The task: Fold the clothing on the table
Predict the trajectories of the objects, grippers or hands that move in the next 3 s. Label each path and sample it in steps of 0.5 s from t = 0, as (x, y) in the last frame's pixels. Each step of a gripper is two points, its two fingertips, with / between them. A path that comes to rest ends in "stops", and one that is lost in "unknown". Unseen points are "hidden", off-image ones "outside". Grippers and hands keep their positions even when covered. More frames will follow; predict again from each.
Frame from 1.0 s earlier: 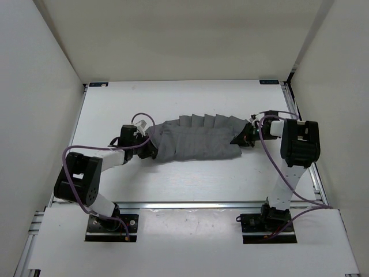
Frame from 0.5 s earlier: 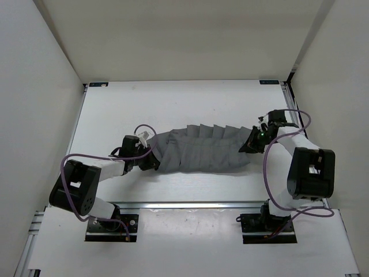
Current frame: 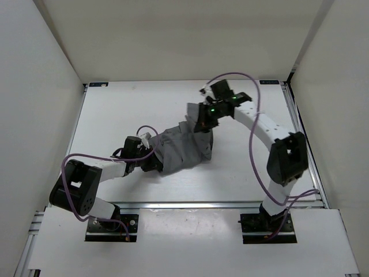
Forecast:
gray pleated skirt: (184, 144) (175, 147) (174, 148) (171, 145) stops
robot's left gripper: (163, 166)/(163, 166) (160, 162)/(160, 162) (159, 162)/(159, 162) (146, 142)/(146, 142) (166, 147)/(166, 147) (154, 173)/(154, 173) (142, 160)/(154, 155)
robot's right gripper: (195, 131)/(195, 131) (170, 146)/(170, 146) (163, 147)/(163, 147) (164, 134)/(166, 134) (200, 132)/(202, 133) (198, 130)/(200, 132) (219, 119)/(225, 123)

